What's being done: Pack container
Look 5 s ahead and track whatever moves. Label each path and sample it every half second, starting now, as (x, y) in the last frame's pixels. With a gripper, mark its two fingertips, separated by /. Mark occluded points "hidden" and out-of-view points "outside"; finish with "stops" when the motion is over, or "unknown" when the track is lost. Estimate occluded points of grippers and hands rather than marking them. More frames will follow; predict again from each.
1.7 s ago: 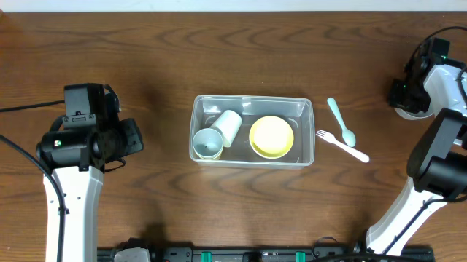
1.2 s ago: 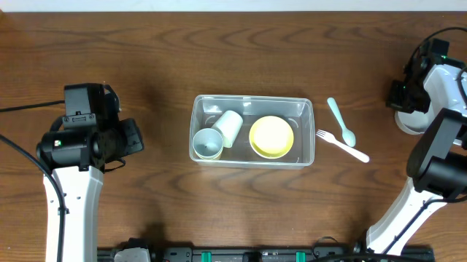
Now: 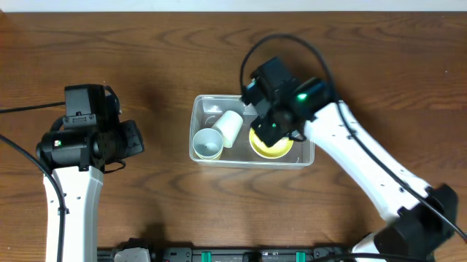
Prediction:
light grey bowl: (286, 116) (276, 131) (272, 136) (272, 136) (272, 136) (273, 136) (273, 136) (274, 136) (283, 128) (293, 122) (294, 122)
clear plastic container: (252, 131) (252, 131) (252, 131) (252, 131) (252, 131) (252, 131) (252, 131) (252, 131) (252, 131) (263, 127) (263, 127)
white cup: (227, 129) (227, 129) (227, 129) (224, 128) (223, 128) (225, 129) (225, 129) (225, 129) (226, 128) (236, 125) (238, 126)
stacked grey and yellow cups: (208, 144) (208, 144) (208, 144) (208, 144) (208, 144) (208, 144) (208, 144) (208, 144) (208, 144) (219, 141) (219, 141)
robot's right gripper: (263, 132)/(264, 132) (255, 144)/(265, 135) (242, 137)/(242, 137) (235, 150)/(235, 150) (245, 149)/(245, 149) (250, 147)/(250, 147) (250, 149)/(250, 149) (251, 150)/(251, 150) (263, 138)/(263, 138) (272, 130)/(272, 130) (296, 95)/(330, 91)

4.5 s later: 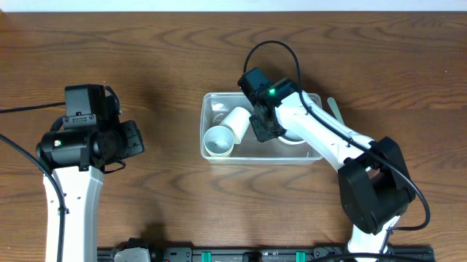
robot's right gripper: (272, 130)/(272, 130) (296, 95)/(330, 91) (354, 107)/(392, 110) (339, 137)/(372, 137) (336, 142)/(368, 141) (332, 138)/(359, 139) (337, 135)/(353, 136) (337, 135)/(353, 136) (339, 138)/(352, 138) (339, 141)/(353, 141) (341, 142)/(351, 143)

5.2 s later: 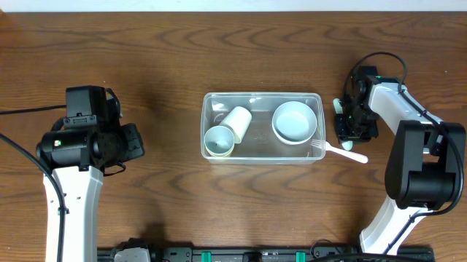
mint green spoon: (343, 125) (319, 108) (295, 91) (279, 114) (268, 143) (264, 151) (264, 151) (264, 151) (263, 151) (262, 151) (260, 148)
robot's right gripper: (341, 142)/(351, 142) (349, 115)/(359, 116) (311, 106)/(321, 99) (284, 144)/(290, 135) (283, 157)/(289, 146) (281, 162)/(292, 142) (277, 113)/(302, 91) (345, 121)/(375, 103) (328, 151)/(346, 129) (323, 164)/(338, 142) (320, 161)/(333, 139)

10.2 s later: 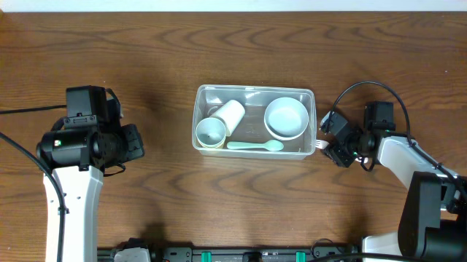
pale pink fork: (341, 151) (341, 150) (341, 149) (339, 149) (339, 149) (340, 148) (336, 139) (310, 112) (283, 122) (264, 141) (261, 151)
robot's right gripper: (323, 153)/(335, 141) (324, 150)/(334, 140) (326, 148)/(333, 142) (327, 146)/(331, 143) (328, 146)/(331, 144) (330, 144)/(330, 144) (338, 131)/(339, 131) (306, 97)/(307, 97) (263, 126)/(263, 126) (255, 143)/(257, 134) (260, 126)/(264, 121)

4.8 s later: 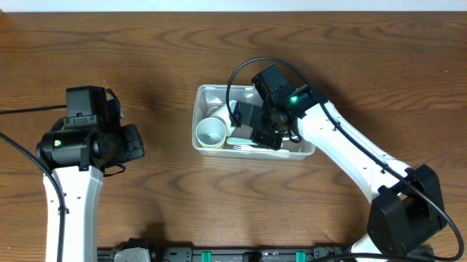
robot's left gripper: (123, 150)/(139, 145) (123, 150)/(139, 145) (111, 148)/(149, 134) (134, 129)/(173, 126) (130, 138)/(173, 139) (117, 177)/(161, 178) stops
robot's right gripper: (254, 139)/(257, 129) (286, 109)/(289, 107) (337, 98)/(370, 107) (374, 98)/(410, 109) (373, 120)/(411, 130) (355, 162)/(395, 177) (351, 160)/(390, 175) (350, 155)/(389, 167) (340, 151)/(380, 150) (336, 145)/(378, 140) (333, 148)/(374, 143)

